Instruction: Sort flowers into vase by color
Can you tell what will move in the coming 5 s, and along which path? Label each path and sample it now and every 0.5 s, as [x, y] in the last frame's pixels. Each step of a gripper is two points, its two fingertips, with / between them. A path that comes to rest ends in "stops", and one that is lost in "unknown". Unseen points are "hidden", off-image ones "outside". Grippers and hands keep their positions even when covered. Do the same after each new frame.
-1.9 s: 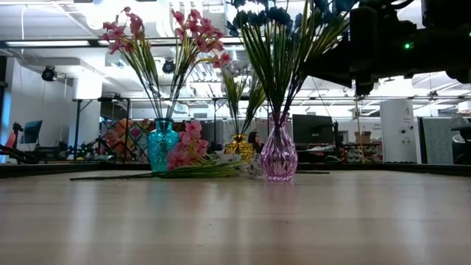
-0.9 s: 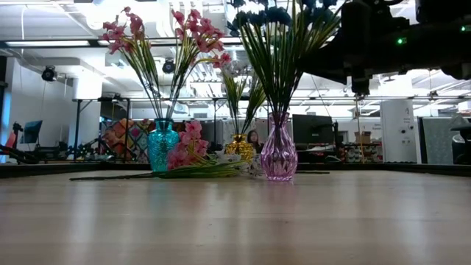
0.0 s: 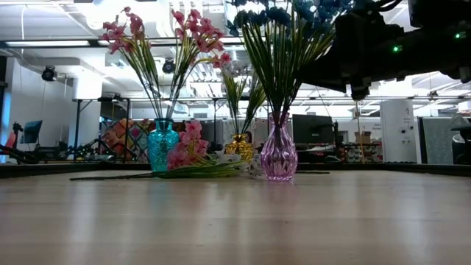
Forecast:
robot's left gripper: outside outside outside outside [136, 72]/[119, 64] [140, 126]/[133, 135] [138, 152]/[136, 163] [137, 160]/[137, 170] [129, 169]/[130, 177] [128, 169]/[130, 176] [132, 165]/[134, 170]
robot's right gripper: [296, 76]/[298, 78] [295, 75]/[299, 79] [295, 73]/[301, 82] [306, 79]/[312, 89] [328, 75]/[332, 88] [329, 67]/[332, 82] stops

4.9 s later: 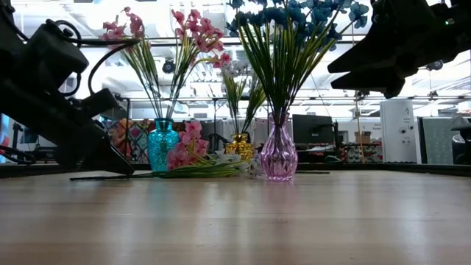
white flower bunch: [194, 170] [194, 170] [194, 170] [194, 170] [191, 170] [187, 164] [182, 152] [181, 133] [182, 103] [181, 71] [180, 43]
pink flower bunch: [218, 159] [218, 159] [218, 159] [218, 159] [216, 159] [212, 159] [206, 159] [199, 157] [183, 156] [169, 158] [168, 163]
robot's left gripper: [130, 167]/[132, 173] [139, 157]/[142, 161] [146, 170]/[148, 177] [150, 179]/[151, 182] [150, 180]/[150, 180] [142, 167]/[142, 167] [138, 145]/[138, 145] [132, 122]/[132, 122] [138, 89]/[138, 89] [137, 67]/[137, 67] [137, 46]/[137, 46]

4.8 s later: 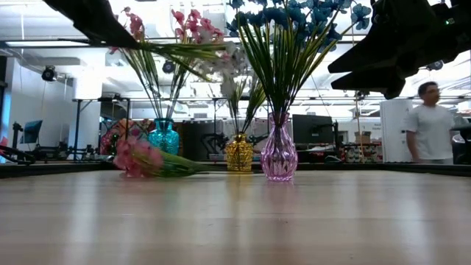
white flower bunch: [181, 53] [179, 27] [177, 1] [210, 1] hidden hidden hidden hidden hidden hidden hidden
robot's left gripper: [138, 49]/[138, 49] [134, 39]/[134, 39] outside outside outside outside outside outside outside outside outside
robot's right gripper: [330, 69]/[333, 84] [330, 69]/[333, 84] [344, 90]/[344, 104] [348, 83]/[346, 102] [359, 28]/[347, 60] outside outside outside outside outside outside

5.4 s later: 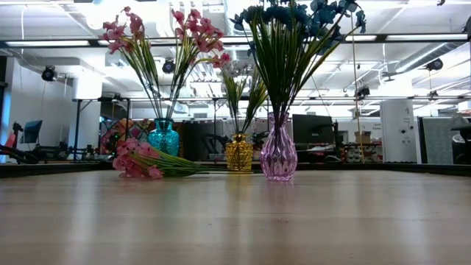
white flower bunch: hidden hidden hidden hidden [245, 3] [246, 3] [252, 2] [244, 3] [239, 8] [239, 15] [240, 23]
robot's right gripper: outside outside outside outside outside outside outside [234, 5]/[234, 5] [229, 28]/[229, 29] [230, 41]/[230, 42] [230, 48]/[230, 48]

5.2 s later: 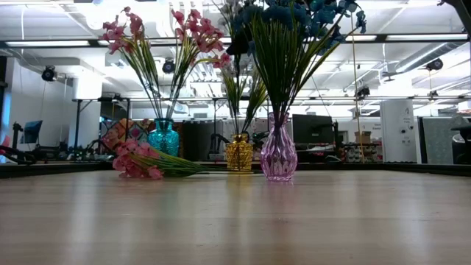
white flower bunch: [240, 26] [239, 26] [239, 28] [238, 35] [238, 39] [238, 41] [238, 42] [238, 42] [238, 42] [238, 43] [238, 49]
robot's right gripper: [229, 52]/[230, 53] [224, 53]/[225, 53] [227, 52]/[227, 53] [227, 57]/[227, 58] [228, 64]/[229, 64] stops

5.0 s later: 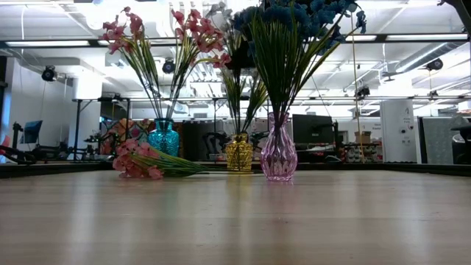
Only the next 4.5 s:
robot's right gripper: [228, 64]/[230, 67] [228, 65]/[232, 69] [232, 59]/[237, 66] [236, 49]/[241, 57] [237, 44]/[242, 51] [236, 43]/[240, 49] [237, 44]/[239, 47] [238, 45]/[238, 46] stops

